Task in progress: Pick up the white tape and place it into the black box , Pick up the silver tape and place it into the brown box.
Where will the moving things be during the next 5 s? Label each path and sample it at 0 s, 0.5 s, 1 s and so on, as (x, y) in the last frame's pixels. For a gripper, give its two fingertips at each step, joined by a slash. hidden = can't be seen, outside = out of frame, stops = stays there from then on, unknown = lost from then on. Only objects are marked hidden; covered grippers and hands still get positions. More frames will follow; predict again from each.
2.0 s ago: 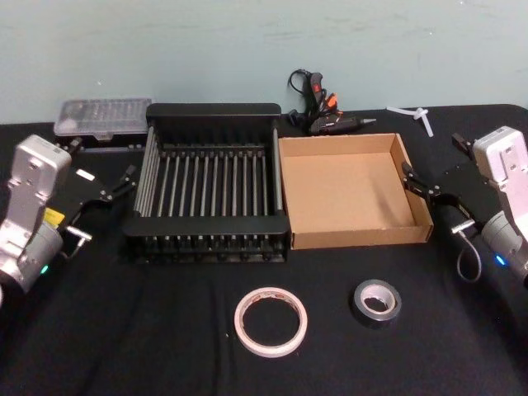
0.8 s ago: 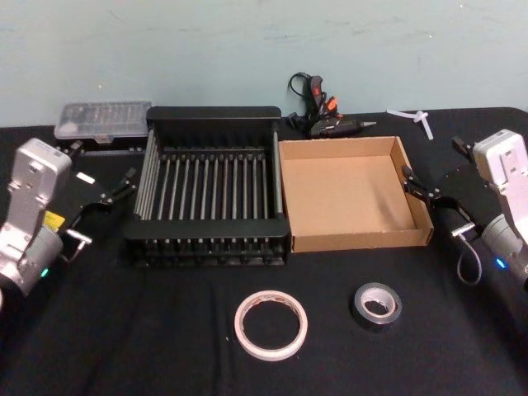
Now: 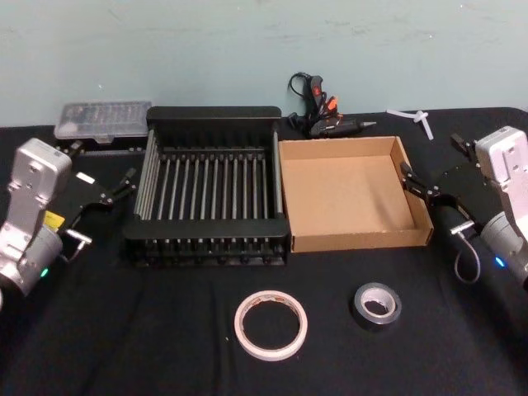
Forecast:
robot's right gripper: (405, 156)/(452, 132) (398, 164)/(446, 143) (388, 189)/(436, 171) (377, 223)/(424, 203) (377, 263)/(424, 245) (381, 283)/(427, 265) (378, 286)/(424, 268) (374, 286)/(419, 268) (373, 287)/(417, 269) (373, 287)/(418, 269) (380, 283)/(410, 271)

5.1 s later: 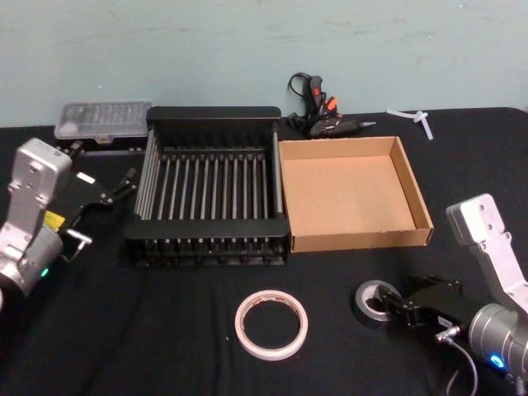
silver tape roll: (377, 304) (383, 301) (383, 300) (378, 286) (382, 245) (378, 207) (371, 189) (366, 179) (366, 186) (366, 192) (366, 193)
robot's right gripper: (382, 282)/(408, 272) (393, 279)/(400, 277) (393, 279)/(400, 277) (387, 264)/(395, 260) (393, 221)/(400, 217) (388, 185)/(395, 181) (380, 164)/(387, 161) (373, 160)/(380, 157) (371, 160)/(379, 157) (361, 162)/(387, 153) (353, 166)/(396, 150)

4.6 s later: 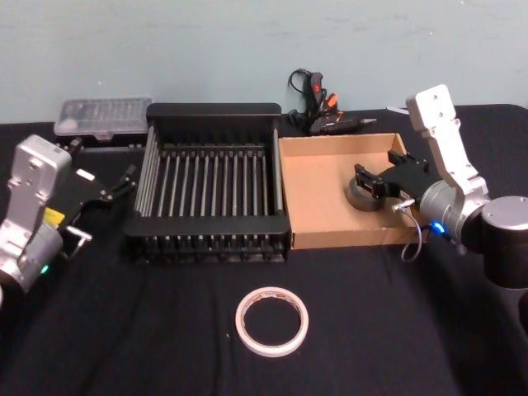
robot's right gripper: (359, 163)/(389, 152) (353, 166)/(396, 150) (351, 167)/(393, 150) (343, 192)/(383, 166) (325, 244)/(361, 208) (306, 288)/(340, 250) (293, 297)/(327, 260) (287, 300)/(322, 266) (279, 301)/(315, 269) (276, 305)/(312, 273) (275, 309)/(310, 276)

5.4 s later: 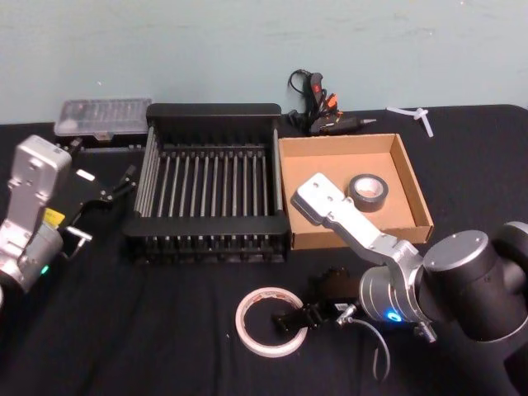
white tape roll: (271, 323) (271, 323) (271, 323) (271, 323) (271, 323) (271, 323) (271, 323) (274, 325) (279, 330) (277, 320) (276, 299)
robot's right gripper: (275, 311)/(311, 278) (275, 310)/(310, 277) (275, 310)/(310, 276) (275, 308)/(310, 273) (272, 313)/(307, 278) (273, 314)/(308, 279) (277, 310)/(303, 283) (286, 301)/(296, 291) (290, 298)/(294, 294) (289, 291)/(293, 287) (288, 267)/(292, 262)

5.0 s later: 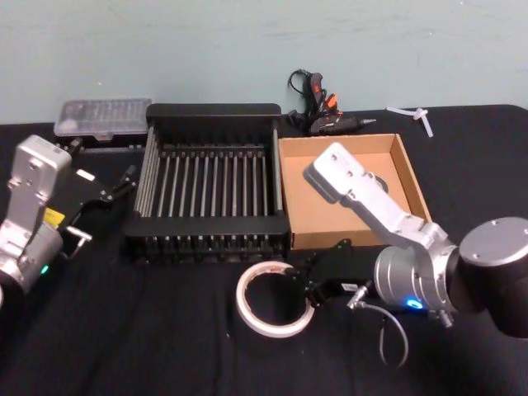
white tape roll: (276, 299) (274, 251) (275, 205) (267, 182) (256, 163) (234, 159) (231, 165) (238, 171) (243, 175) stops
robot's right gripper: (288, 267)/(292, 262) (288, 222)/(293, 217) (292, 171)/(297, 166) (288, 145)/(293, 141) (271, 135)/(276, 131) (249, 132)/(253, 128) (245, 138)/(249, 134) (246, 138)/(250, 134) (236, 145)/(256, 126) (229, 152)/(263, 119) (249, 139)/(288, 105)

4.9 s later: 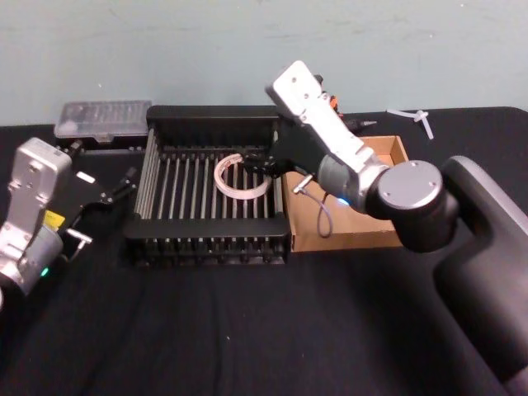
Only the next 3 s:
robot's right gripper: (241, 142)/(278, 107) (291, 137)/(334, 103) (353, 153)/(399, 124) (375, 171)/(420, 145) stops

